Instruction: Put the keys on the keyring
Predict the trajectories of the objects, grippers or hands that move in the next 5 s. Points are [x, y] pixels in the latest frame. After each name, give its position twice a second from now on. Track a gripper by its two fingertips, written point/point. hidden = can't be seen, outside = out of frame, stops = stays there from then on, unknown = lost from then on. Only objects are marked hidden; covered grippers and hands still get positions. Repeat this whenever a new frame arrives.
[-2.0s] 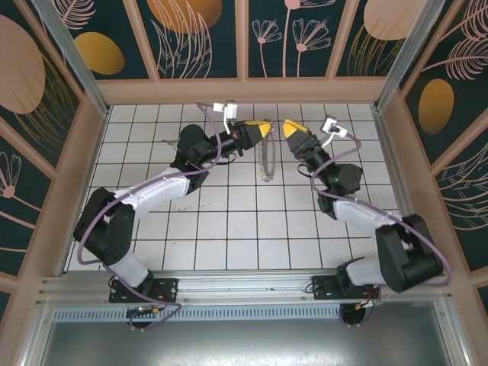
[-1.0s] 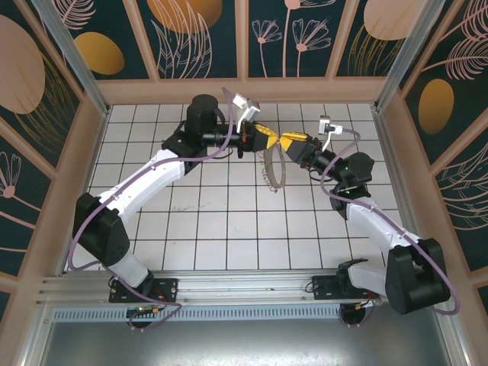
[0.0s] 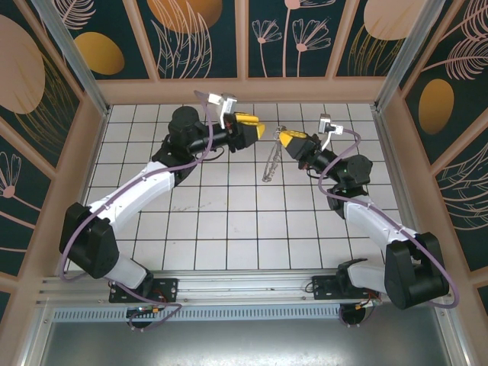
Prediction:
large metal keyring: [274, 154] [271, 151] [270, 151] [269, 150] [265, 146] [267, 146] [268, 149] stops
robot's left gripper: [258, 120]/[263, 126] [262, 120]/[263, 124] [269, 124]/[269, 127] [267, 124]/[268, 127] [272, 125]/[272, 126] [274, 130]/[274, 130] [275, 132]/[275, 132] stops
robot's right gripper: [282, 133]/[282, 133] [282, 126]/[282, 125] [281, 123]/[281, 123] [280, 123]/[280, 123] [277, 125]/[277, 125] [293, 120]/[294, 117] [287, 132]/[288, 129] [282, 137]/[282, 135] [281, 140]/[282, 137] [281, 140]/[282, 138] [281, 133]/[281, 132]

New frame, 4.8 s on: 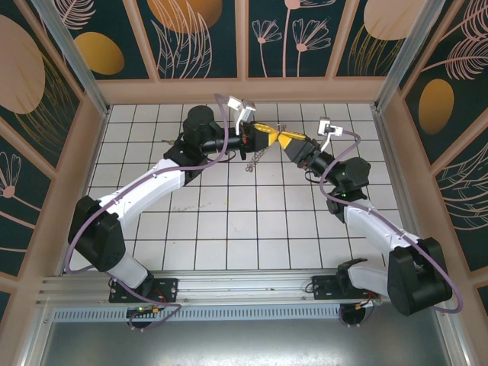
large metal keyring: [265, 148] [269, 156] [273, 154] [274, 156] [278, 151] [274, 146] [270, 145] [274, 151] [273, 156] [273, 159] [275, 163]
robot's left gripper: [276, 134]/[276, 134] [274, 128]/[277, 133] [258, 119]/[264, 126] [263, 122]/[264, 126] [268, 125]/[267, 129] [273, 124]/[272, 127] [274, 122]/[273, 125] [275, 124]/[275, 124] [277, 124]/[277, 125] [276, 138]/[276, 139] [278, 143]/[278, 143]
robot's right gripper: [281, 135]/[282, 133] [281, 132]/[281, 132] [282, 132]/[282, 132] [281, 128]/[281, 127] [283, 122]/[283, 122] [282, 121]/[282, 121] [280, 122]/[280, 122] [282, 123]/[282, 116] [300, 122]/[303, 117] [288, 135]/[290, 131] [284, 141]/[285, 136]

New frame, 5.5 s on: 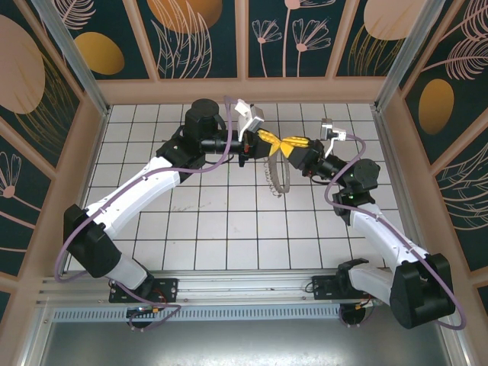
robot's right gripper: [282, 143]/[283, 141] [283, 143]/[283, 143] [283, 143]/[283, 143] [283, 142]/[283, 142] [284, 142]/[284, 142] [284, 141]/[284, 141] [284, 141]/[284, 141] [284, 141]/[284, 141] [285, 139]/[285, 139] [285, 140]/[285, 139] [304, 137]/[308, 130]

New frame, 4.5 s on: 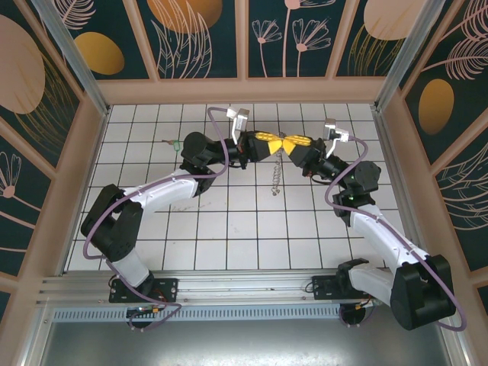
large metal keyring: [279, 163] [276, 167] [260, 167] [252, 162] [221, 134] [197, 111] [179, 104] [171, 103] [175, 109] [176, 115] [175, 123]
robot's left gripper: [281, 143]/[281, 143] [277, 148]/[277, 148] [265, 148]/[265, 148] [255, 140]/[255, 140] [217, 115]/[217, 115] [174, 87]/[174, 87] [152, 78]/[152, 78] [152, 78]/[152, 78] [156, 83]/[156, 83] [160, 91]/[160, 91] [161, 103]/[161, 103]
robot's right gripper: [285, 140]/[285, 139] [304, 137]/[308, 130] [300, 144]/[304, 139] [294, 147]/[302, 145] [252, 153]/[264, 155] [205, 143]/[219, 143] [187, 143]/[201, 140] [175, 147]/[189, 144] [174, 145]/[187, 143] [205, 154]/[219, 153] [226, 157]/[240, 155]

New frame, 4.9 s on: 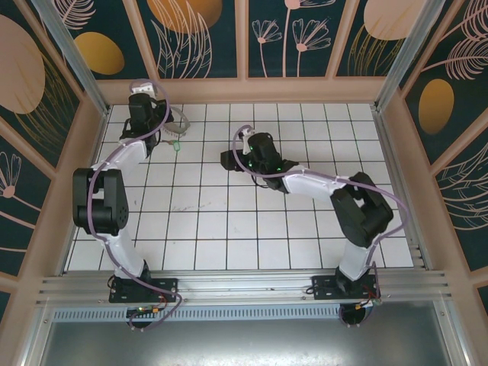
large metal keyring: [175, 122] [173, 128] [170, 134] [168, 134] [166, 126] [164, 118] [158, 124] [152, 130] [156, 132] [158, 139] [162, 152]
key with green tag: [173, 144] [172, 147] [170, 150] [168, 152] [166, 154] [164, 156] [164, 156] [164, 156] [164, 156] [164, 157] [167, 162]
robot's left gripper: [162, 102]/[162, 102] [157, 105]/[157, 105] [157, 120]/[157, 120] [155, 131]/[155, 131] [157, 143]/[157, 143] [149, 102]/[149, 102] [148, 105]/[148, 105] [136, 112]/[136, 112] [136, 118]/[136, 118] [139, 132]/[139, 132] [143, 154]/[143, 154]
robot's right gripper: [223, 155]/[238, 153] [231, 164]/[245, 161] [235, 164]/[249, 161] [237, 166]/[251, 163] [238, 165]/[252, 163] [238, 166]/[252, 164] [236, 171]/[250, 168] stops

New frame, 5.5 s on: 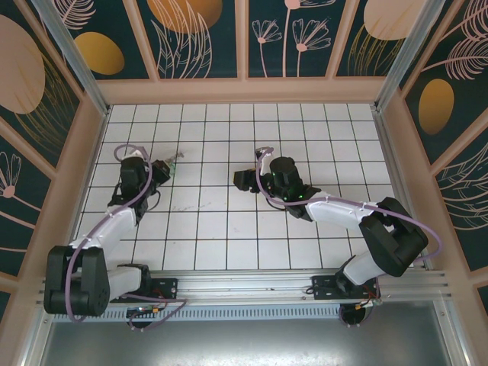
large metal keyring: [168, 165] [175, 140] [182, 115] [185, 96] [174, 98] [162, 100] [155, 98] [160, 101] [177, 116] [196, 133] [215, 151]
key with green tag: [172, 168] [173, 170] [175, 172] [176, 174] hidden hidden hidden hidden hidden hidden [278, 206]
robot's left gripper: [164, 165]/[164, 165] [186, 173]/[186, 173] [184, 116]/[184, 116] [161, 75]/[161, 75] [145, 75]/[145, 75] [140, 77]/[140, 77] [139, 77]/[139, 77] [141, 81]/[141, 81] [152, 88]/[152, 88] [190, 118]/[190, 118] [211, 137]/[211, 137]
robot's right gripper: [234, 174]/[247, 171] [234, 174]/[247, 172] [228, 172]/[241, 170] [196, 165]/[210, 162] [173, 173]/[186, 167] [169, 176]/[183, 168] [174, 177]/[177, 175] [192, 183]/[192, 183] [244, 189]/[244, 189] [278, 197]/[278, 197] [280, 197]/[288, 197]

